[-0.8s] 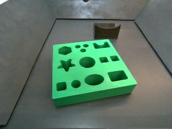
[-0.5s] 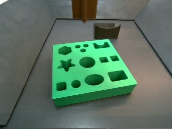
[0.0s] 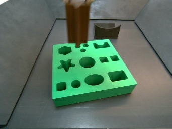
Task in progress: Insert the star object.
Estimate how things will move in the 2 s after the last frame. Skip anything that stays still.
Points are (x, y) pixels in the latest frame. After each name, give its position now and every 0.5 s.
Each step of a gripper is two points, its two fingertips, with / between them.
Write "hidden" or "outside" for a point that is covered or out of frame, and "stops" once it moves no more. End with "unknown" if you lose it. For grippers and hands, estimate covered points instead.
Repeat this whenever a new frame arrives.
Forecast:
brown star peg: (78, 24) (74, 40) (69, 50) (65, 52) (64, 54)
robot gripper: (69, 4)/(87, 4) (65, 24)/(81, 23) (60, 36)/(76, 36) (56, 39)/(72, 38) (54, 41)/(70, 40)

